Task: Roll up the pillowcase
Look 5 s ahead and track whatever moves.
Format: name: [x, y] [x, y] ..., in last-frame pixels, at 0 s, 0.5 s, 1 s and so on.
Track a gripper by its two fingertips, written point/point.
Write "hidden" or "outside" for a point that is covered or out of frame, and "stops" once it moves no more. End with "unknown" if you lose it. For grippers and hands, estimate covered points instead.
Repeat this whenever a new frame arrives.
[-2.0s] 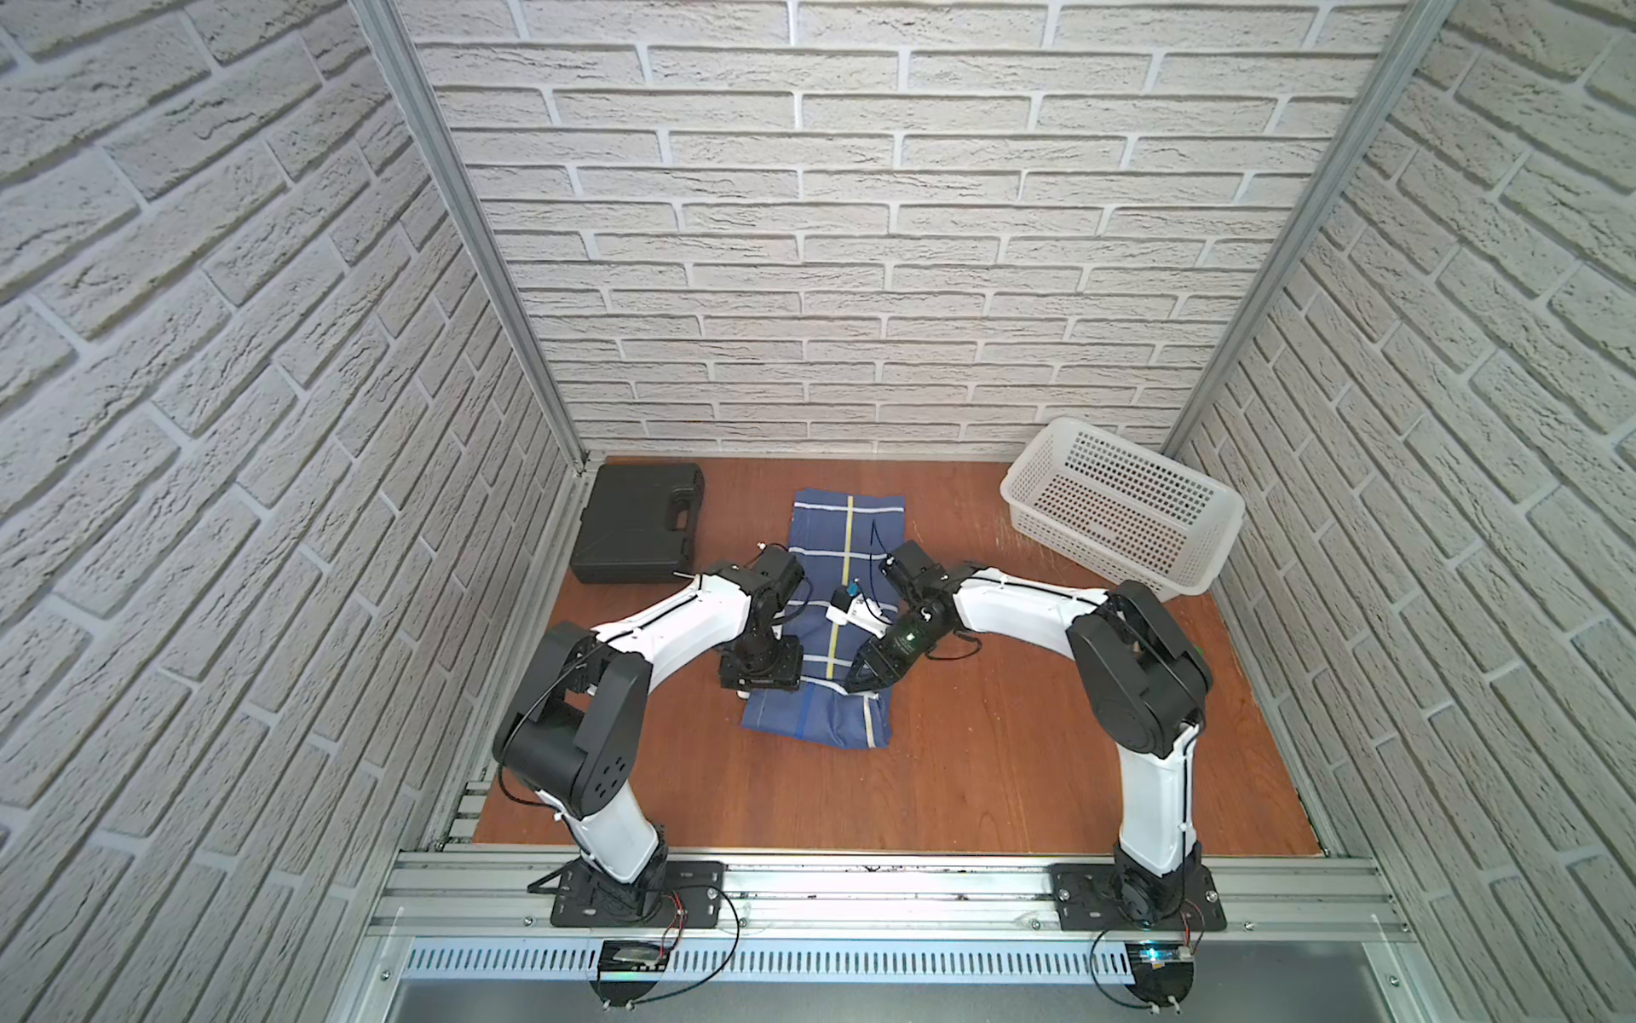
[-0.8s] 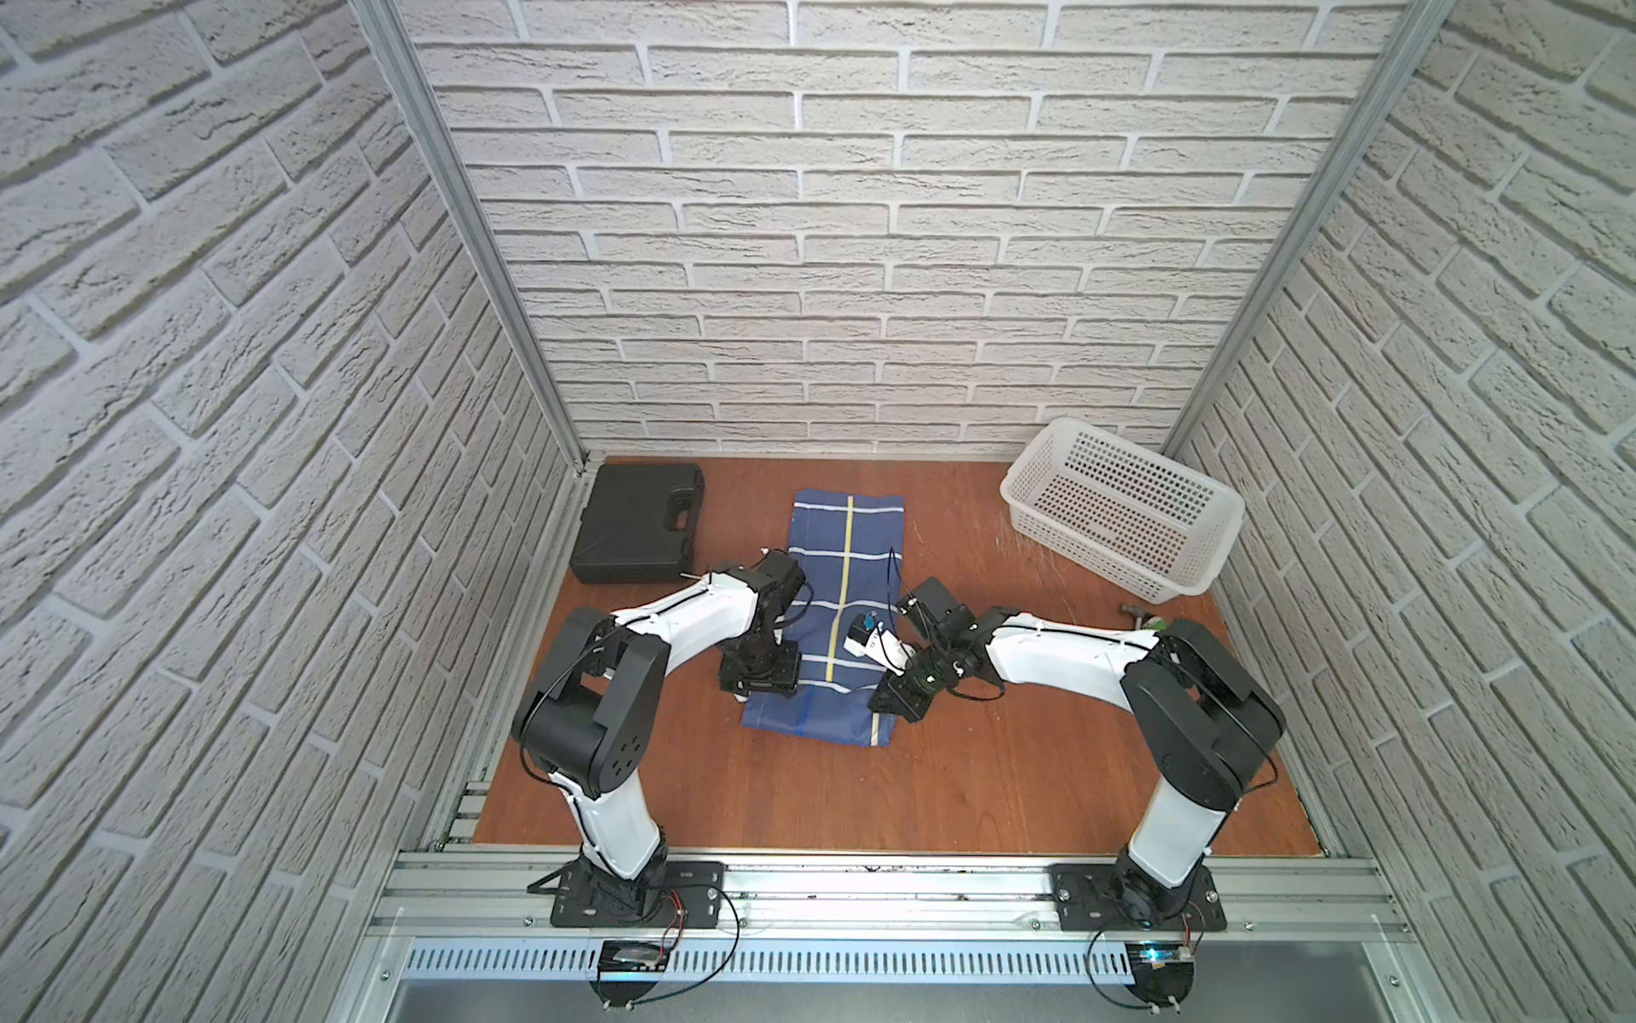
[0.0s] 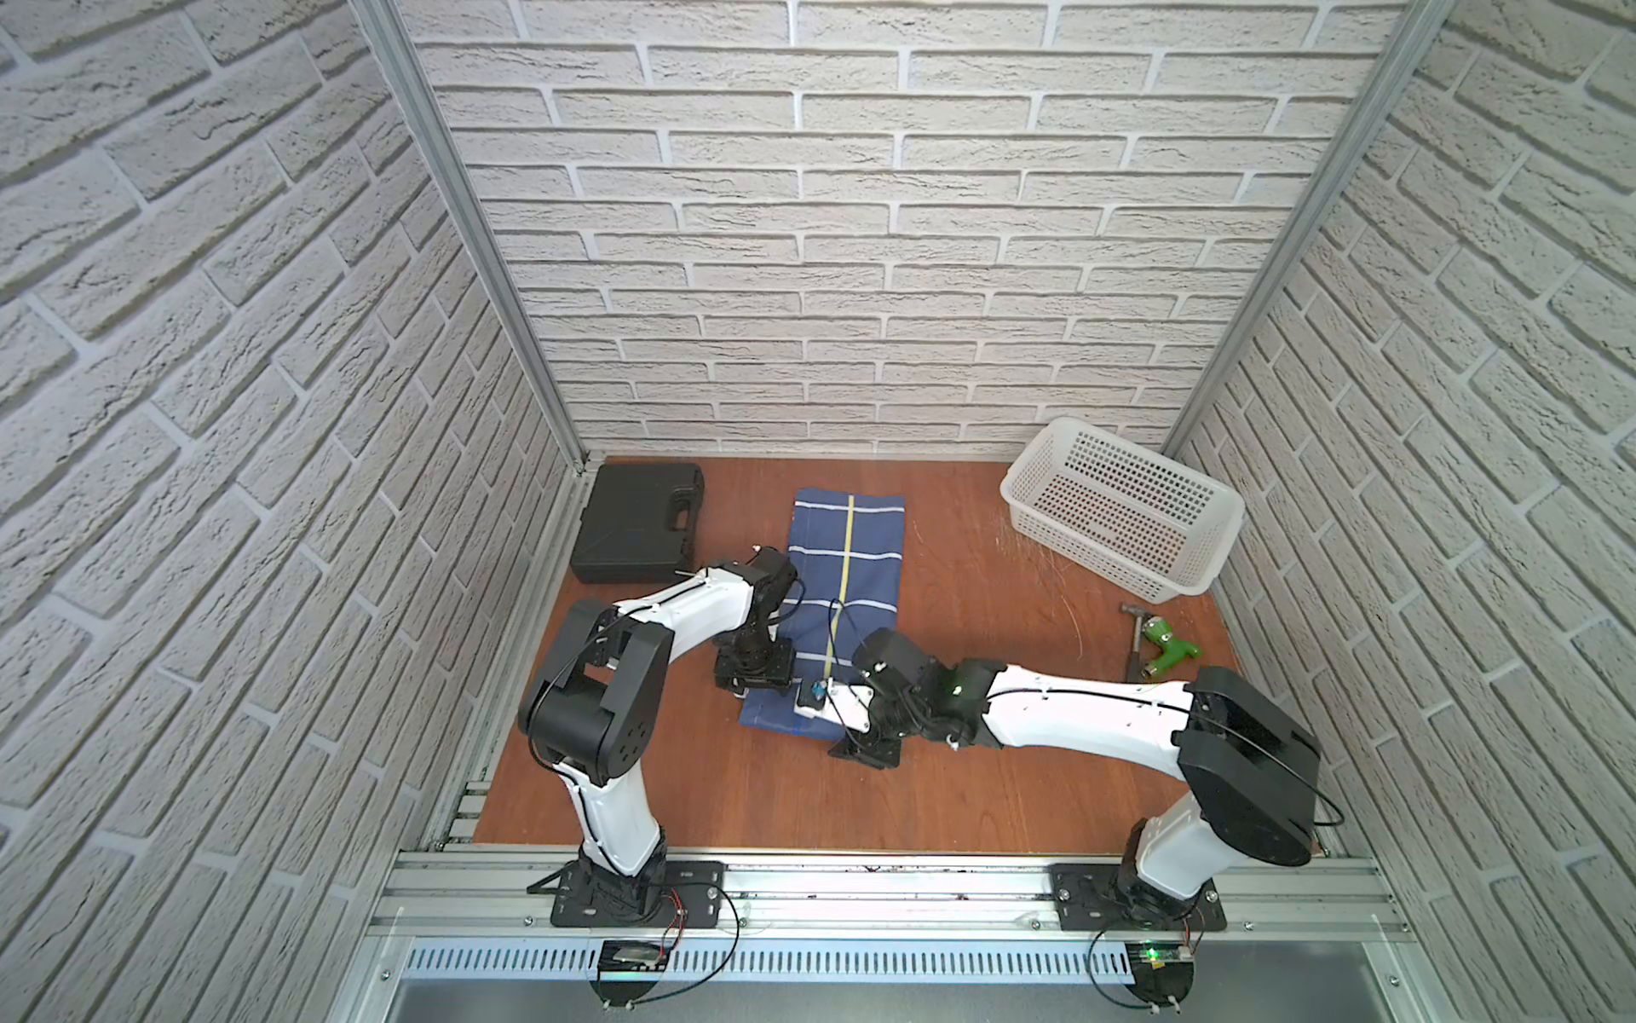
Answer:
robot's left gripper: [744, 692]/[782, 693] [740, 689]/[778, 690] [737, 667]/[777, 669] [726, 628]/[767, 631] [727, 634]/[770, 637] [749, 675]/[791, 679] [753, 669]/[792, 670] [750, 666]/[788, 667] [751, 662]/[789, 663] [746, 660]/[783, 661] [734, 664]/[767, 669]
robot's right gripper: [832, 751]/[838, 714] [826, 747]/[827, 710] [825, 740]/[826, 737] [820, 721]/[821, 719] [823, 691]/[825, 689] [827, 671]/[832, 667] [839, 658]/[851, 644] [870, 681]/[877, 667] [865, 691]/[869, 683] [869, 684]/[873, 675] [863, 679]/[868, 668]

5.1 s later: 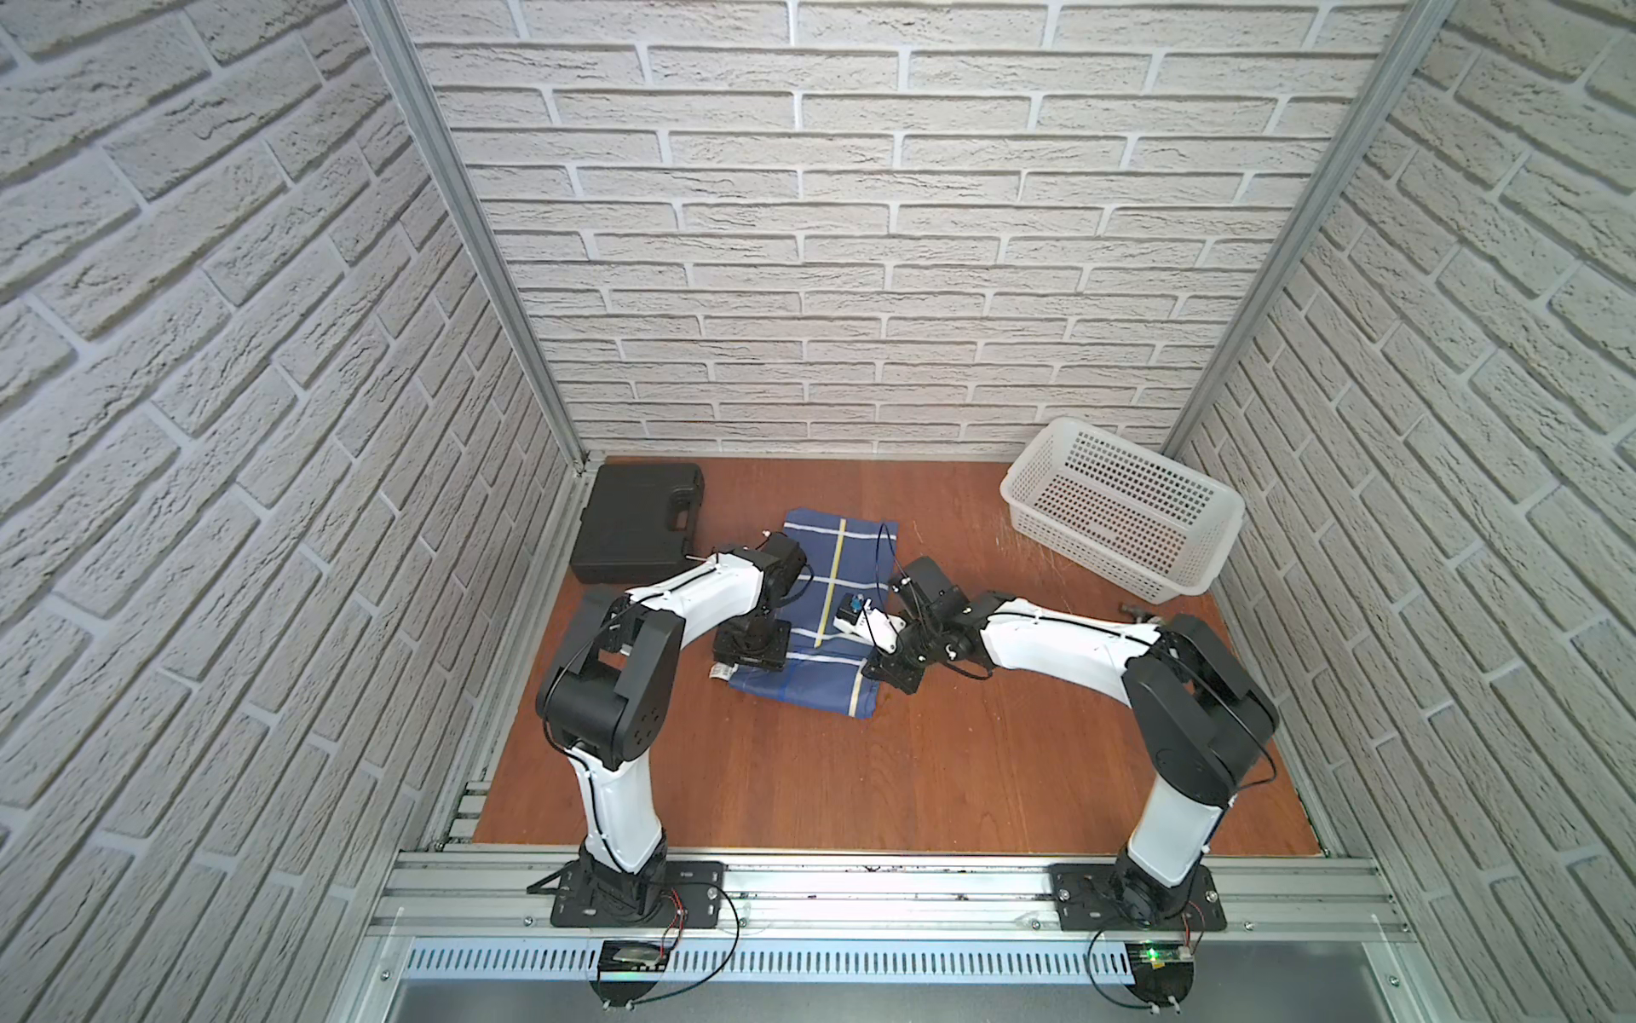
blue striped pillowcase: [821, 614] [821, 614] [821, 622] [819, 647] [810, 659] [811, 656] [812, 653] [816, 647] stops
robot's left gripper: [734, 664]/[767, 670] [735, 668]/[767, 669] [734, 666]/[768, 668] [730, 625]/[772, 628] [719, 638]/[764, 643] [722, 673]/[767, 676] [723, 671]/[765, 670] [733, 660]/[771, 659] stops
robot's right gripper: [864, 675]/[869, 663] [809, 731]/[811, 690] [814, 711]/[814, 698] [798, 739]/[799, 737] [807, 701]/[809, 700] [809, 680]/[812, 678] [817, 674]/[824, 666] [824, 693]/[831, 676] [838, 703]/[842, 693] [834, 721]/[842, 701] [795, 738]/[802, 692]

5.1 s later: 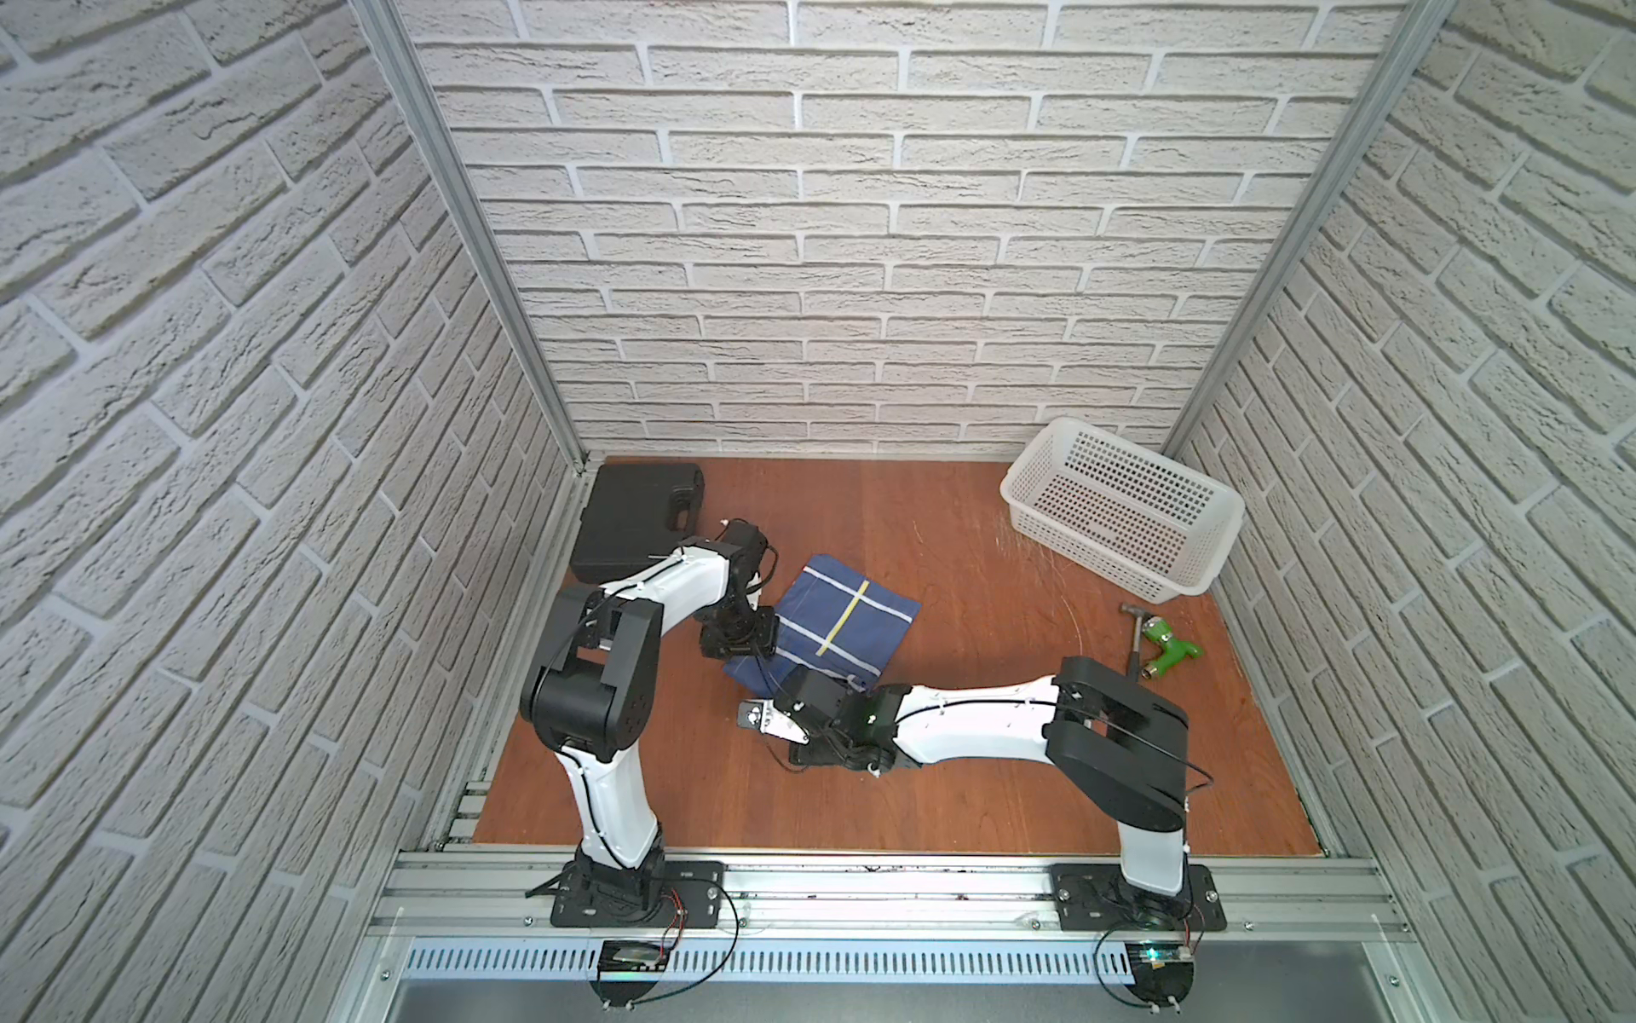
robot's left gripper: [733, 659]/[771, 658] [732, 645]/[772, 644] [719, 607]/[762, 607] [722, 615]/[766, 617] [744, 627]/[787, 631] [750, 641]/[791, 643] [750, 645]/[789, 647] [750, 644]/[788, 647] stops
robot's right gripper: [795, 737]/[802, 690] [805, 704]/[805, 699] [803, 685]/[804, 684] [815, 666]/[817, 665] [825, 670]/[828, 670] [832, 674]/[840, 672] [833, 682]/[846, 667] [853, 722]/[859, 710] [864, 724]/[869, 713] [827, 691]/[831, 680] [853, 712]/[855, 702]

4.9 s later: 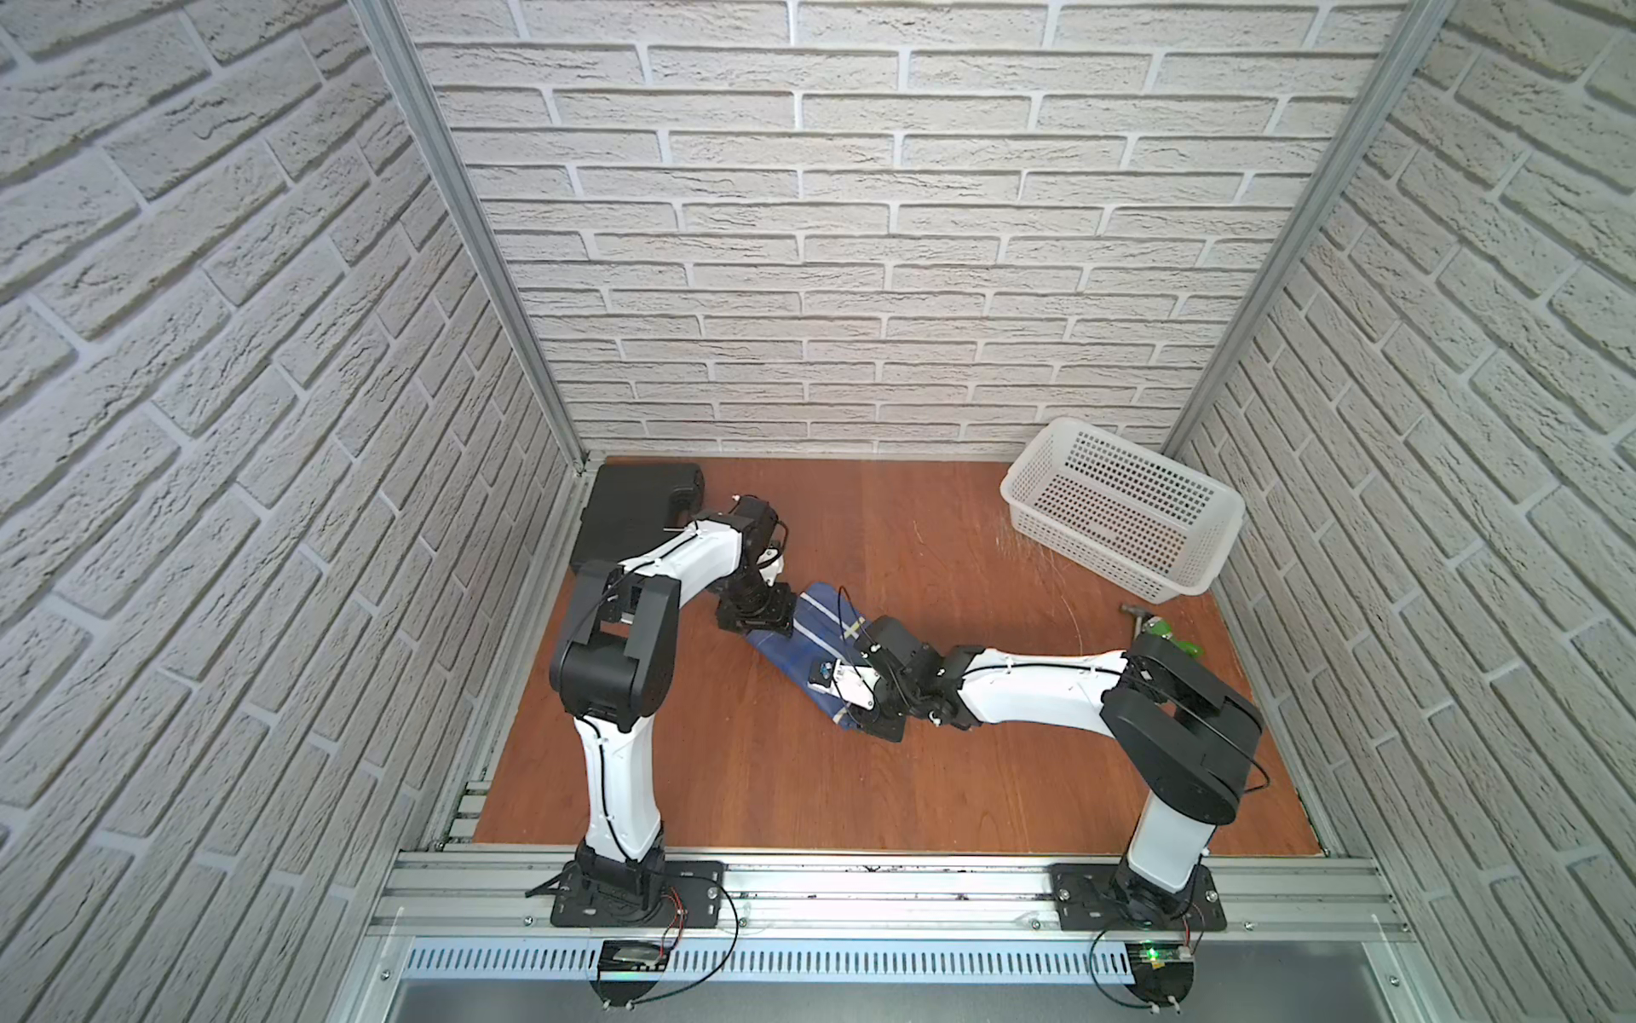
blue striped pillowcase: [823, 652] [827, 649] [830, 645] [831, 648] [834, 657] [843, 650] [859, 628] [878, 619] stops
robot's left gripper: [752, 633]/[789, 635] [753, 622]/[791, 624] [749, 611]/[789, 613] [737, 620]/[778, 621] [730, 611]/[772, 612] [735, 610]/[777, 612] [761, 608]/[802, 611] [801, 596]/[840, 599] [825, 593]/[863, 593] stops
robot's right gripper: [852, 712]/[854, 702] [822, 709]/[828, 682] [812, 715]/[820, 678] [813, 699]/[814, 692] [812, 680]/[813, 679] [837, 672]/[839, 671] [869, 637]/[870, 638] [897, 625]/[899, 627] [903, 623]/[910, 627] [914, 634]/[927, 634] [862, 677]/[880, 649]

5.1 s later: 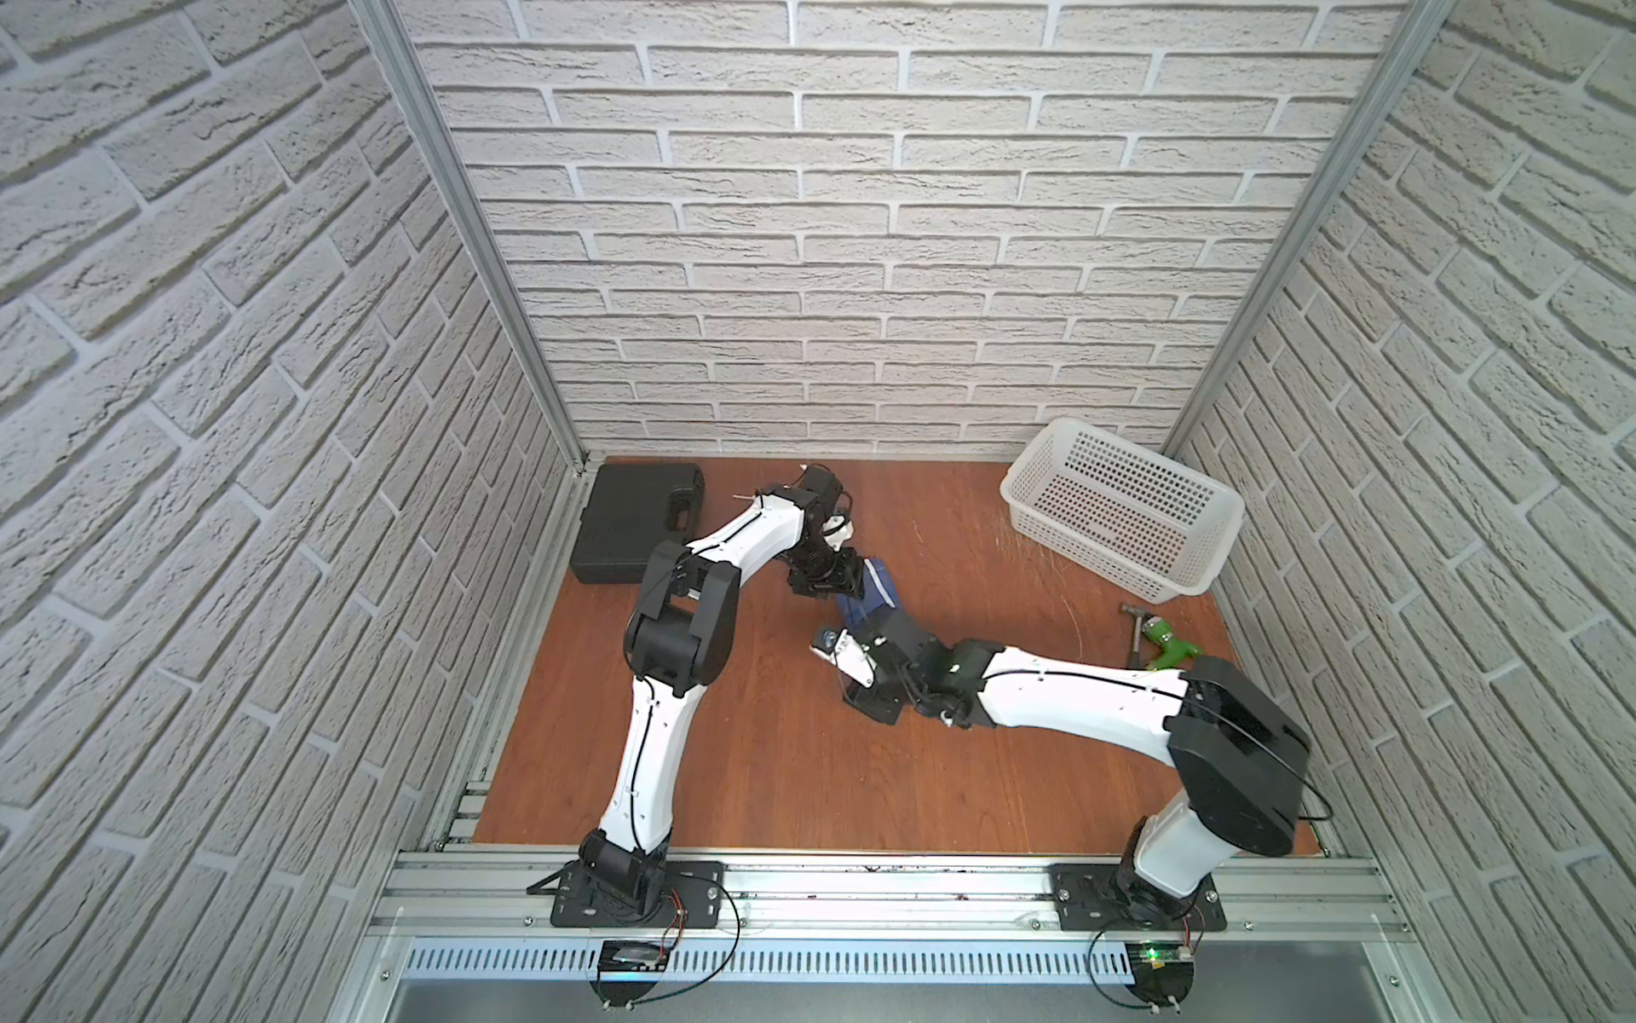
blue striped pillowcase: [882, 621] [882, 620] [883, 618] [888, 612] [914, 603] [973, 548] [1051, 487] [1105, 464] [1102, 488] [1094, 510] [1090, 518]
robot's left gripper: [830, 598]/[863, 598] [829, 598]/[863, 599] [827, 600]/[859, 601] [823, 596]/[858, 597] [790, 531]/[830, 533] [773, 542]/[814, 543] [773, 554]/[814, 554] [777, 567]/[817, 566] [787, 573]/[827, 573] stops
robot's right gripper: [848, 690]/[865, 655] [857, 679]/[867, 643] [872, 662]/[878, 638] [891, 646]/[892, 644] [920, 628]/[920, 626] [981, 557]/[982, 555] [1076, 488]/[1077, 486] [1124, 477]/[1125, 476] [1114, 501]/[1115, 499] [1108, 521]/[1112, 514] [1095, 544]/[1112, 511]

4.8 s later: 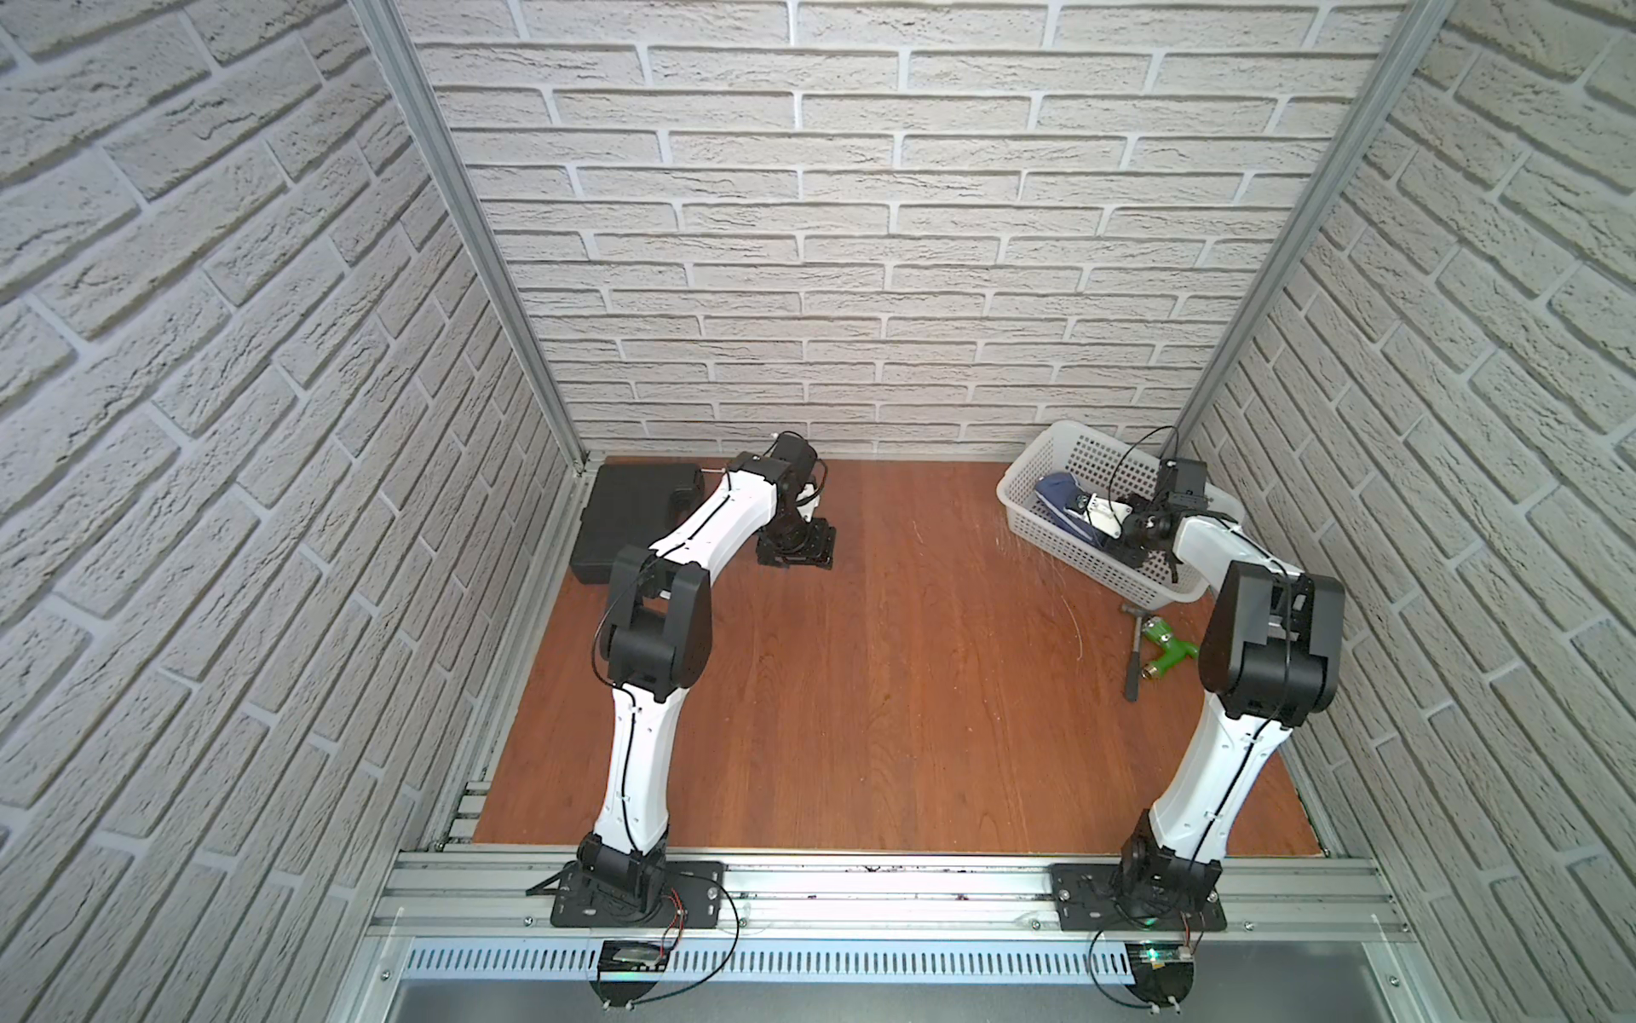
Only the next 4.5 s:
robot's left gripper: [793, 566]/[832, 567] [793, 562]/[833, 564] [780, 568]/[820, 569] [775, 573]/[815, 574] [773, 575]/[813, 576] [772, 576]/[812, 577] [740, 564]/[793, 571] [683, 584]/[739, 591] [672, 559]/[728, 568] [667, 566]/[725, 575]
robot's right gripper: [1096, 540]/[1106, 519] [1097, 532]/[1122, 494] [1106, 487]/[1146, 477] [1081, 511]/[1114, 510] [1054, 520]/[1080, 515] [1052, 522]/[1075, 515] [1073, 502]/[1113, 488] [1056, 606]/[1115, 605] [1065, 612]/[1128, 611] [1065, 615]/[1128, 613]

